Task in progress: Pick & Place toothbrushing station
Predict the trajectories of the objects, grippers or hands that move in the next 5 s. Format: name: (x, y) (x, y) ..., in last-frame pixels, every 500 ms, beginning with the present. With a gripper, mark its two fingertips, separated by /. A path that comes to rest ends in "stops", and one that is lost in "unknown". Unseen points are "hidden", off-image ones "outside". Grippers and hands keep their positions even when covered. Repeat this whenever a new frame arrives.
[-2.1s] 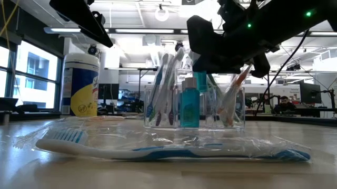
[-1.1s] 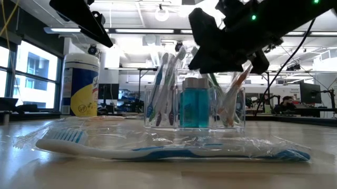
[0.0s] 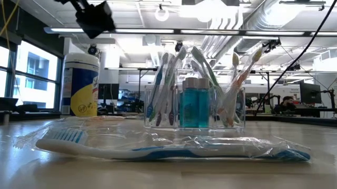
blue and white wrapped toothbrush: (173, 149) (173, 149) (173, 149) (177, 149) (185, 150) (182, 148) hidden hidden (274, 1) (255, 3) (273, 2)
robot's left gripper: (110, 27)/outside (116, 33)/(73, 0) (106, 51)/(50, 23) (119, 90)/(68, 90) (112, 141)/(71, 162) (85, 157)/(82, 158) (85, 80)/(83, 81) outside outside outside outside
robot's right gripper: outside outside outside outside outside outside outside outside outside outside outside/(204, 8)

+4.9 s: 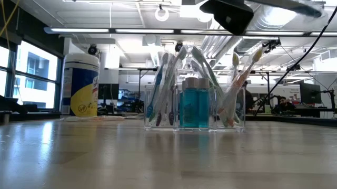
blue and white wrapped toothbrush: (266, 2) (303, 2) (277, 3) (263, 4) (279, 5) (312, 3) hidden hidden hidden hidden hidden
robot's right gripper: outside/(203, 9) outside/(207, 3) outside outside outside outside outside outside outside outside outside

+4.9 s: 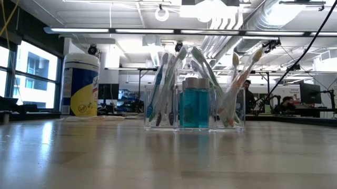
blue and white wrapped toothbrush: hidden hidden hidden (173, 5) (149, 20) (158, 23) (160, 41) (161, 60) (162, 78) (167, 79) (172, 80)
robot's left gripper: outside outside outside outside (157, 26)/(158, 25) (164, 24)/(165, 24) (167, 44)/(168, 43) (168, 69)/(169, 68) (165, 82)/(168, 79) (173, 74)/(177, 69) (167, 81)/(171, 77)

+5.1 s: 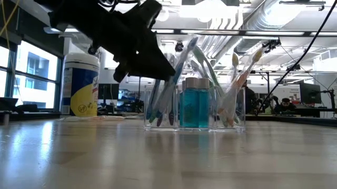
robot's left gripper: (168, 77)/(172, 73) (162, 64)/(165, 59) (137, 54)/(139, 53) (110, 64)/(115, 64) (89, 77)/(95, 78) (70, 92)/(76, 94) (74, 102)/(79, 104) (76, 102)/(81, 104) (76, 101)/(81, 104) (72, 104)/(77, 106) (68, 103)/(82, 108)
robot's right gripper: outside outside outside outside outside/(223, 1) outside/(225, 3) outside/(226, 3) outside/(227, 1) outside/(228, 2) outside/(228, 2) outside/(230, 5)

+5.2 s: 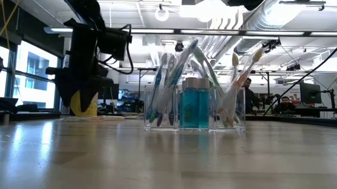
orange and white wrapped toothbrush: (94, 119) (94, 119) (94, 119) (94, 118) (98, 113) (105, 110) (116, 94) (126, 56) (141, 33) hidden hidden
robot's left gripper: (68, 103)/(83, 109) (69, 105)/(86, 110) (66, 114)/(82, 121) (72, 118)/(80, 121) (76, 120)/(77, 120) (85, 109)/(85, 109) (95, 91)/(95, 91) (100, 50)/(100, 50) (112, 28)/(112, 28) (122, 0)/(122, 0) outside
robot's right gripper: outside/(230, 5) outside/(232, 2) outside/(233, 2) outside/(233, 2) outside/(236, 1) outside/(236, 1) outside/(236, 2) outside/(236, 2) outside/(236, 2) outside outside

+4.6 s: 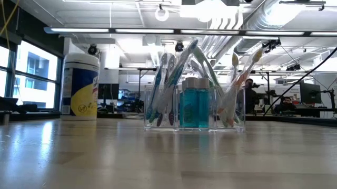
orange and white wrapped toothbrush: hidden hidden hidden hidden hidden hidden (210, 3) (210, 4) (237, 3) hidden hidden
robot's left gripper: outside outside outside outside outside outside outside outside outside outside (142, 7)/(147, 4)

